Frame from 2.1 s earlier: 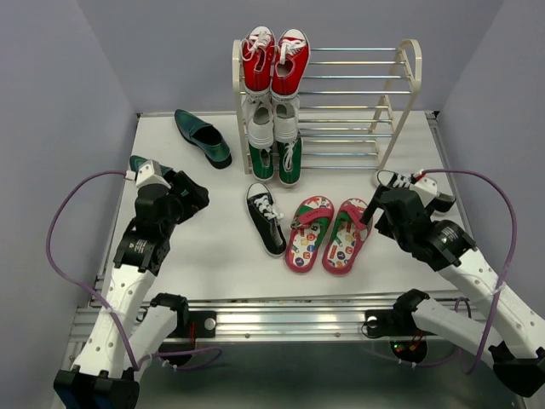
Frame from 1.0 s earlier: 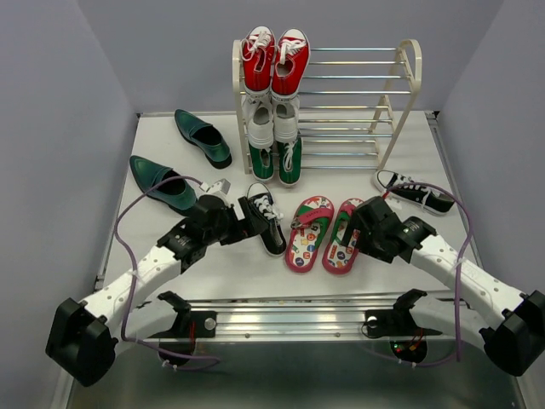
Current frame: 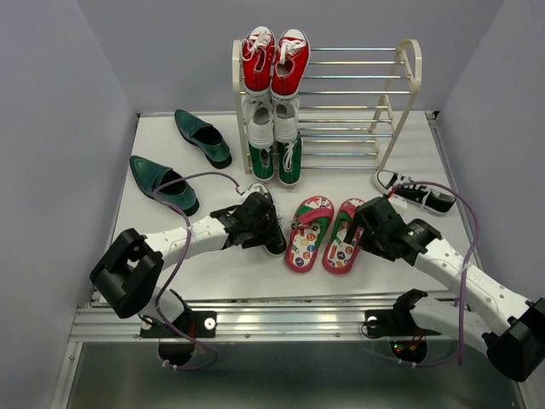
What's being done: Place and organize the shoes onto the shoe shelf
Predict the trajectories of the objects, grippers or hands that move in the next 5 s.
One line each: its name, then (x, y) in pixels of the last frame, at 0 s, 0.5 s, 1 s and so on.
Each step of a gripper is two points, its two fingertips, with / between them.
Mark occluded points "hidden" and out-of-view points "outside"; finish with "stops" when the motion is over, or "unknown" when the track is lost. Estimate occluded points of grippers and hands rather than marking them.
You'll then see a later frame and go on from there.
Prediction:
black sneaker with white laces: (266, 219) (264, 219) (295, 216) (300, 189) (313, 192) (313, 160) (316, 150) (317, 147) (318, 145) (317, 150) (316, 154)
robot's left gripper: (260, 242)/(280, 238) (266, 242)/(266, 242) (269, 233)/(269, 233) (280, 213)/(280, 213) (293, 205)/(293, 205) (303, 180)/(303, 180) (306, 170)/(306, 170) (309, 167)/(309, 167) (311, 164)/(311, 164) (310, 166)/(310, 166) (306, 164)/(315, 162)
robot's right gripper: (347, 238)/(376, 249) (349, 238)/(378, 250) (352, 238)/(382, 248) (354, 233)/(384, 243) (355, 231)/(385, 240) (354, 232)/(384, 241) (355, 231)/(386, 240) stops

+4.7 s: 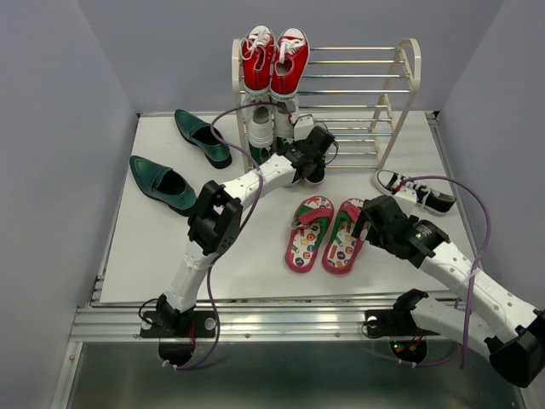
black sneaker with white laces: (414, 192) (414, 192) (414, 192) (414, 192) (414, 192) (414, 192) (413, 192) (402, 199) (406, 193) (396, 185) (376, 176)
robot's left gripper: (309, 164)/(313, 163) (301, 165)/(320, 161) (302, 176)/(330, 173) (275, 208)/(303, 208) (278, 205)/(306, 208) (276, 200)/(303, 203) (274, 199)/(301, 201) (274, 200)/(300, 202) (269, 205)/(295, 203) (263, 213)/(290, 208) (254, 212)/(281, 205)
robot's right gripper: (359, 228)/(389, 239) (360, 231)/(391, 242) (375, 203)/(407, 217) (430, 192)/(455, 213) (442, 199)/(463, 221) (445, 189)/(466, 209) (442, 198)/(451, 207) (437, 208)/(438, 209) (441, 206)/(442, 208) (429, 204)/(429, 206) (415, 203)/(414, 205)

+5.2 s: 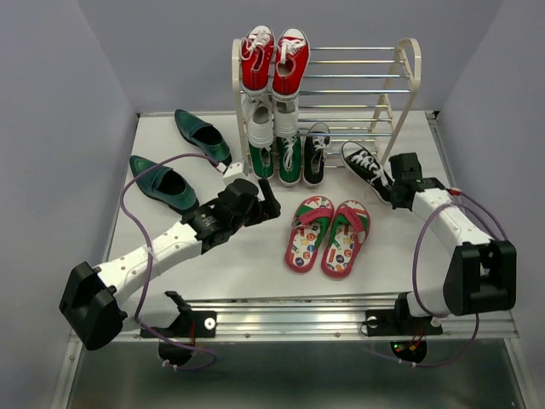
black sneaker with white laces: (369, 171) (356, 156) (349, 157) (352, 155) stops
robot's left gripper: (252, 212)/(279, 205) (245, 212)/(271, 205) (237, 211)/(264, 204) (235, 211)/(262, 204) (232, 210)/(259, 203) (233, 211)/(260, 205) (232, 210)/(259, 203) (228, 213)/(256, 206) (226, 210)/(254, 203) stops
robot's right gripper: (401, 194)/(401, 196) (383, 182)/(382, 184) (379, 179)/(379, 181) (385, 175)/(385, 177) (381, 171)/(381, 175) (374, 160)/(375, 184) (364, 169)/(392, 180) (355, 181)/(381, 167) (362, 181)/(387, 171) (357, 182)/(379, 174) (365, 176)/(367, 176)

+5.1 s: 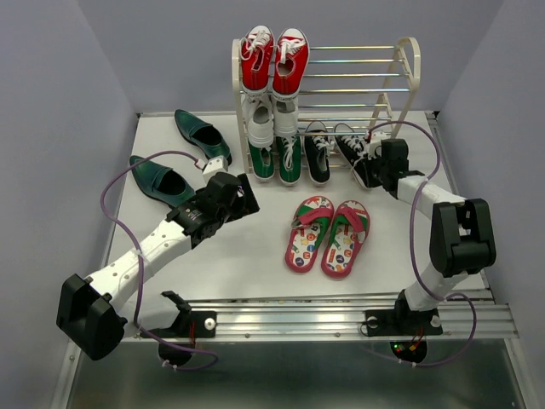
black sneaker with white laces: (354, 155) (353, 156) (355, 148) (352, 144) stops
robot's left gripper: (228, 210)/(255, 202) (230, 211)/(257, 202) (232, 211)/(259, 203) (232, 211)/(259, 203) (235, 217)/(262, 209) (259, 234)/(286, 232) (264, 234)/(291, 233) (264, 236)/(291, 234) (262, 237)/(288, 236) (258, 236)/(284, 235) (257, 237)/(283, 235)
robot's right gripper: (365, 176)/(367, 176) (360, 176)/(362, 176) (359, 168)/(361, 168) (352, 159)/(364, 159) (349, 158)/(376, 162) (350, 228)/(377, 237) (340, 253)/(366, 262) (327, 255)/(355, 262) (321, 260)/(350, 268) (323, 258)/(351, 268) (325, 256)/(353, 266)

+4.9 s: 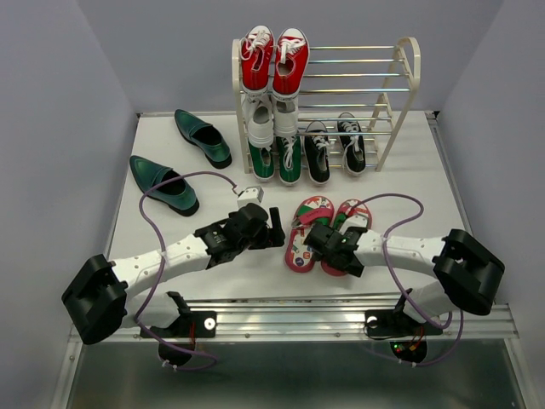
pink patterned flip-flop: (347, 237) (353, 232) (364, 214) (352, 188) (343, 160) (346, 138) (358, 120) (366, 109) (369, 103) (371, 102) (368, 106)
robot's right gripper: (325, 257)/(352, 267) (333, 252)/(358, 261) (347, 231)/(375, 238) (342, 218)/(372, 217) (324, 190)/(354, 186) (336, 160)/(364, 157) (350, 144)/(377, 143) (357, 134)/(384, 134) (358, 128)/(385, 128) (358, 126)/(385, 127) (358, 122)/(388, 124)

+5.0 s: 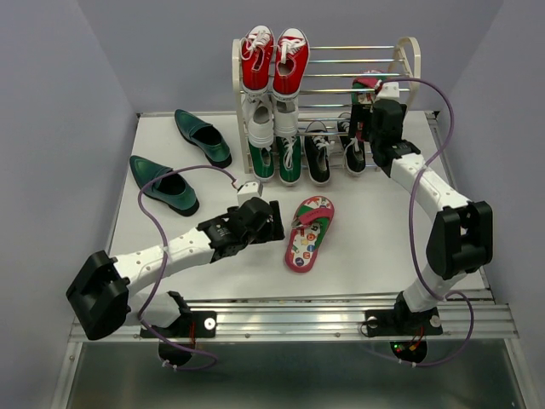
robot's left gripper: (255, 231)/(282, 229) (255, 230)/(282, 228) (254, 231)/(282, 228) (256, 232)/(283, 230) (255, 233)/(283, 230) (269, 242)/(295, 245) (280, 253)/(305, 262) (290, 247)/(315, 259) stops
robot's right gripper: (358, 122)/(388, 124) (360, 121)/(391, 123) (367, 114)/(399, 118) (361, 117)/(391, 121) (353, 116)/(383, 119) (360, 109)/(392, 111) (357, 154)/(384, 158) (356, 161)/(383, 165) (356, 166)/(383, 170) (360, 169)/(389, 174) (366, 171)/(395, 177)

